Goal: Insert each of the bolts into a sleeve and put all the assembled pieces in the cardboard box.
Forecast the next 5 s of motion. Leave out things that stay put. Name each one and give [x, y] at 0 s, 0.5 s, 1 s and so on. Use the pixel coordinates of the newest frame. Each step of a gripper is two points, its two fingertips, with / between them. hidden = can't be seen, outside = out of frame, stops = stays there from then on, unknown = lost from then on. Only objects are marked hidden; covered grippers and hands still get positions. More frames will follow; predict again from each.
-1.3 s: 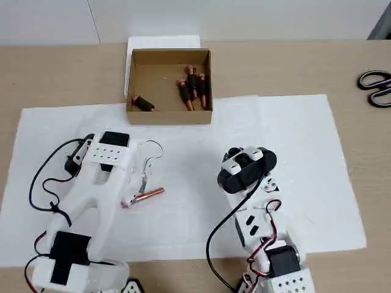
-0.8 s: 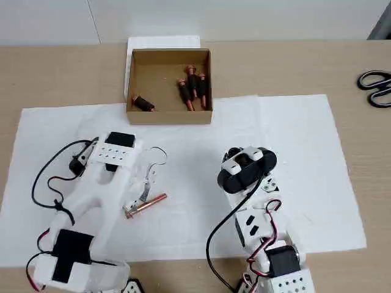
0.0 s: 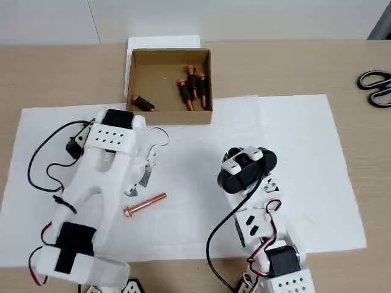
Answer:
copper bolt: [145, 204] [145, 207] [146, 209] [146, 211] [146, 211] [146, 211] [146, 211] [146, 211] [146, 211] [147, 199] [148, 184]
left gripper: [132, 195]/[144, 186] [134, 202]/[149, 190] [136, 209]/[155, 194] [138, 216]/[160, 198] [135, 203]/[153, 199] [132, 191]/[145, 199] [134, 192]/[142, 212] [141, 206]/[147, 225] [144, 206]/[150, 223] [144, 195]/[149, 209] [144, 180]/[147, 192]

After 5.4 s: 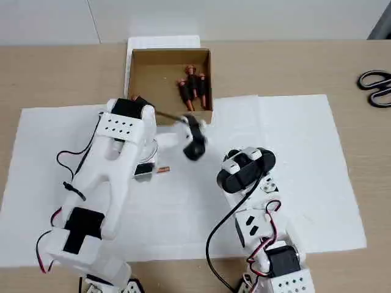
copper bolt: [148, 172] [144, 158] [141, 152] [141, 157] [141, 159] [141, 159] [141, 159] [141, 158] [139, 156] [136, 153] [132, 152]
left gripper: [144, 168]/[145, 179] [138, 155]/[139, 165] [136, 147]/[137, 157] [139, 147]/[141, 160] [138, 149]/[142, 157] [135, 152]/[141, 149] [133, 158]/[141, 145] [137, 173]/[149, 155] [137, 169]/[147, 153] [137, 160]/[142, 152] [133, 158]/[138, 150]

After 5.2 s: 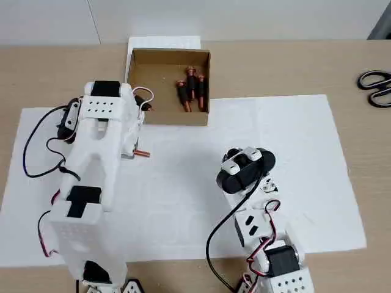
copper bolt: [129, 151] [150, 142] [158, 118] [153, 109] [170, 90] [187, 82] [202, 94] [212, 109] [211, 115] [210, 120] [211, 121]
black sleeve: [233, 155] [233, 155] [229, 148] [219, 151] [221, 143] [222, 139] [222, 140] stops
left gripper: [130, 157]/[135, 150] [147, 149]/[154, 141] [154, 124]/[162, 118] [149, 114]/[158, 112] [170, 98]/[181, 95] [188, 89]/[200, 88] [201, 100]/[214, 101] [210, 116]/[223, 117] [209, 120]/[221, 122] [207, 125]/[220, 127] [208, 125]/[222, 127]
right gripper: [225, 155]/[239, 149] [225, 155]/[239, 149] [220, 145]/[235, 139] [210, 148]/[224, 140] [212, 139]/[226, 132] [212, 135]/[227, 128] [212, 136]/[227, 129] stops

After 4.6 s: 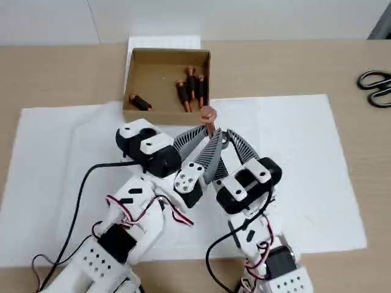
copper bolt: [210, 121] [212, 121] [213, 121] [215, 121] [212, 120] [213, 120] [216, 120] [221, 120] [224, 120] [223, 124] [223, 131]
left gripper: [207, 126]/[220, 128] [208, 124]/[222, 126] [208, 123]/[224, 125] [209, 121]/[226, 123] [207, 121]/[223, 123] [208, 121]/[224, 122] [210, 120]/[226, 122] [214, 118]/[230, 122] [217, 117]/[233, 123] [216, 121]/[232, 127] [216, 120]/[240, 137]
right gripper: [213, 136]/[228, 129] [210, 138]/[225, 130] [206, 139]/[221, 131] [206, 139]/[220, 131] [213, 133]/[229, 126] [214, 130]/[230, 124] stops

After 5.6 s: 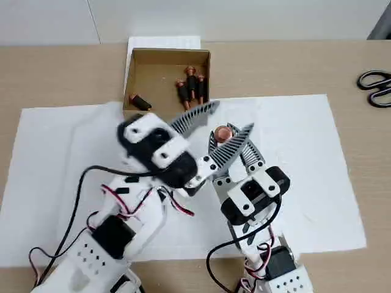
copper bolt: [223, 136] [220, 140] [221, 153] [223, 119] [187, 82] [174, 60] hidden hidden hidden [172, 96] [172, 96]
black sleeve: [222, 136] [220, 141] [221, 156] [223, 122] [188, 84] [175, 62] hidden hidden hidden [172, 97] [172, 97]
left gripper: [219, 102]/[254, 124] [155, 85]/[164, 88] [122, 117]/[126, 118] [105, 119]/[109, 120] [86, 124]/[89, 124] [82, 123]/[85, 123] stops
right gripper: [212, 131]/[228, 123] [210, 136]/[225, 128] [211, 147]/[226, 140] [213, 118]/[228, 113] [180, 84]/[194, 79] [167, 67]/[180, 62] [163, 86]/[177, 81] [164, 92]/[177, 88] [163, 96]/[179, 92] [162, 90]/[185, 84] [169, 91]/[190, 85]

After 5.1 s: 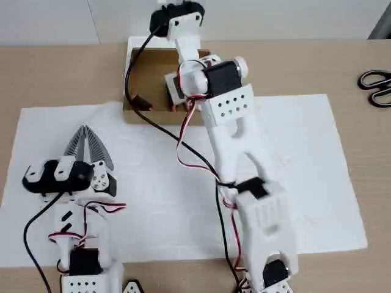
left gripper: [82, 125]/[86, 125] [97, 139]/[101, 139] [111, 152]/[116, 152] [124, 157]/[130, 158] [118, 156]/[124, 157] [105, 158]/[111, 159] [103, 158]/[109, 159] stops
right gripper: [170, 92]/[191, 85] [200, 117]/[215, 112] [229, 142]/[238, 140] [250, 154]/[255, 152] [245, 159]/[251, 158] [242, 163]/[248, 161] stops

